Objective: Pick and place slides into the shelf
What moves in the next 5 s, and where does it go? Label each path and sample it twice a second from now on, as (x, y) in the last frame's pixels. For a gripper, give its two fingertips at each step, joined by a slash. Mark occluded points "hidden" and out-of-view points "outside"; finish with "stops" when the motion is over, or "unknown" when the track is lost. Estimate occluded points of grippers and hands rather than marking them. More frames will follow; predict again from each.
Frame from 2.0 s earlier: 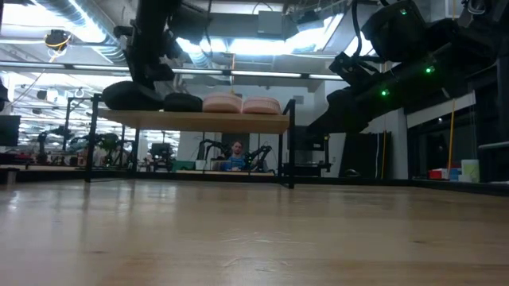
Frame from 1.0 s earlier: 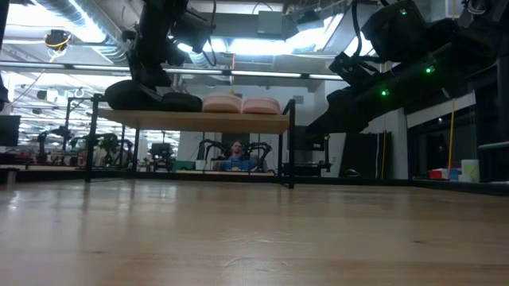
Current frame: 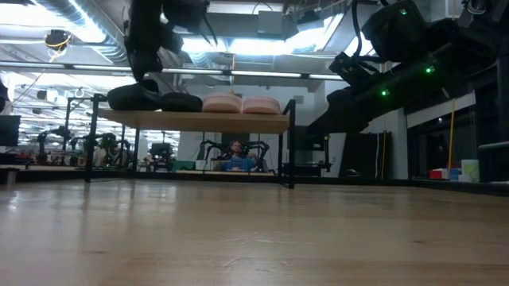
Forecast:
robot's left gripper: (136, 76)/(137, 81) (127, 62)/(129, 65) (118, 72)/(120, 77) (125, 74)/(129, 78) (131, 49)/(137, 49) (120, 70)/(127, 72) (118, 76)/(125, 77) (121, 79)/(129, 79) (121, 83)/(129, 83) (122, 91)/(130, 92) (126, 95)/(133, 97)

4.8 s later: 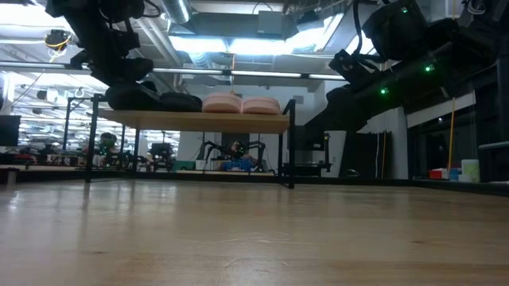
robot's left gripper: (126, 94)/(133, 96) (126, 95)/(133, 97) (128, 95)/(131, 96) (136, 89)/(136, 89) (148, 65)/(148, 65) (153, 44)/(153, 44) (160, 73)/(160, 73) (141, 85)/(141, 85) (139, 80)/(139, 80) (135, 90)/(135, 90) (136, 93)/(136, 93)
robot's right gripper: (303, 127)/(304, 127) (303, 127)/(304, 127) (303, 127)/(304, 127) (303, 127)/(304, 127) (303, 127)/(304, 127) (294, 116)/(294, 116) (287, 106)/(287, 106) stops

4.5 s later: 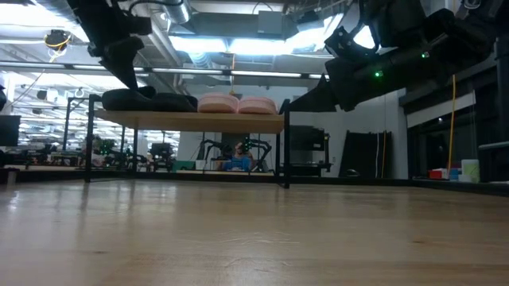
robot's left gripper: (135, 90)/(135, 90) (136, 93)/(136, 93) (135, 95)/(135, 95) (143, 90)/(143, 90) (127, 93)/(127, 93) (130, 94)/(130, 94) (152, 47)/(152, 47) (145, 25)/(145, 25) (129, 43)/(129, 43) (133, 66)/(133, 66) (134, 74)/(134, 74)
robot's right gripper: (287, 107)/(288, 107) (287, 107)/(288, 107) (287, 107)/(288, 107) (287, 107)/(288, 107) (287, 107)/(288, 107) (287, 106)/(288, 107) (287, 106)/(287, 106) (284, 99)/(284, 99) (279, 79)/(279, 79) (284, 50)/(284, 50) outside

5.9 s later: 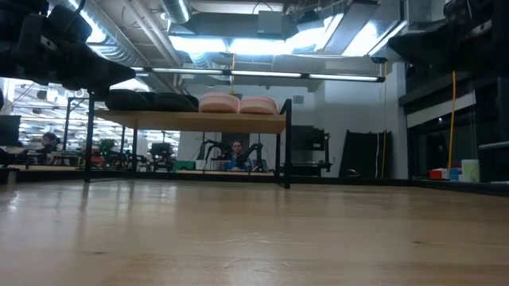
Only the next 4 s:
robot's right gripper: (388, 40)/(388, 40) (391, 57)/(390, 57) (392, 59)/(391, 61) (408, 57)/(406, 57) (413, 64)/(412, 64) (405, 69)/(403, 70) stops

